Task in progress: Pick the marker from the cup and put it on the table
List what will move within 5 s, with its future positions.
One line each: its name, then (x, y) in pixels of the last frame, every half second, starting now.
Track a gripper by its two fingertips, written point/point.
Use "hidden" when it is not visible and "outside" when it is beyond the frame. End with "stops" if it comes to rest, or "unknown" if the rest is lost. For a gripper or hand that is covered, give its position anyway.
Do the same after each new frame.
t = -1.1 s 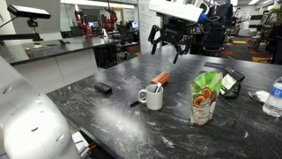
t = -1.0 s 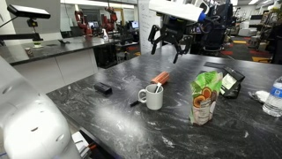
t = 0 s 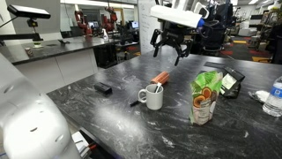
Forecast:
black and white marker: (155, 93) (155, 93) (155, 93) (155, 93) (155, 93) (155, 93) (155, 93) (155, 93) (155, 93) (155, 86) (155, 76)
gripper: (176, 65)/(157, 58) (184, 67)/(166, 64) (179, 69)/(164, 65) (171, 74)/(158, 68) (165, 83)/(154, 75) (164, 87)/(153, 79) (165, 88)/(153, 82) (163, 88)/(157, 85) (162, 87)/(159, 86) (159, 81)/(156, 79) (161, 67)/(158, 66)

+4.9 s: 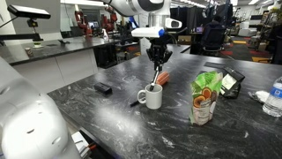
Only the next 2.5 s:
black and white marker: (155, 79) (154, 68) (146, 70) (140, 85) (136, 92) (134, 95)
gripper: (160, 71)/(157, 70) (158, 59)/(155, 59) (151, 64)/(148, 64) (146, 82)/(144, 81) (142, 87)/(137, 84) (154, 83)/(140, 80)

